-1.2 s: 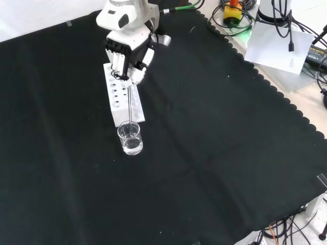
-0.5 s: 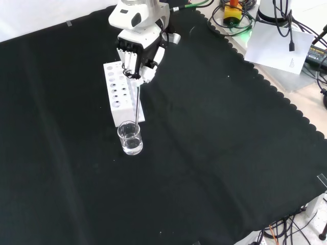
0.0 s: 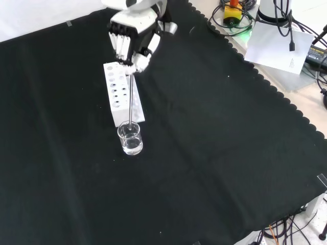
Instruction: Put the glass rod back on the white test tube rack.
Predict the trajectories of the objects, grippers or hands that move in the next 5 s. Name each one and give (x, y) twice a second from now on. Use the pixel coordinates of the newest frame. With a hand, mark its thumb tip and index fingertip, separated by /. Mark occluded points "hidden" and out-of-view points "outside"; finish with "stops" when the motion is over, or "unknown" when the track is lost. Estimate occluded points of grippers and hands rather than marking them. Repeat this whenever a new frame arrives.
glass rod: (131, 99) (120, 77) (109, 55) (108, 40) (107, 26) (114, 30) (121, 34) (122, 40) (123, 46) (123, 50) (123, 54)
five-fingered robot hand: (137, 68)/(129, 71) (126, 46)/(117, 48) (115, 24)/(105, 25) outside outside outside (128, 7)/(119, 6) (128, 11)/(119, 11) (128, 17)/(119, 17) (128, 22)/(119, 22) (128, 27)/(119, 27)

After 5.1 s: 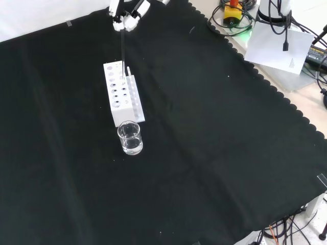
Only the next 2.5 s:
glass rod: (123, 55) (123, 67) (121, 72) stops
five-fingered robot hand: (128, 28)/(119, 28) (127, 40)/(119, 41) (124, 46)/(116, 47) (124, 46)/(115, 48) stops

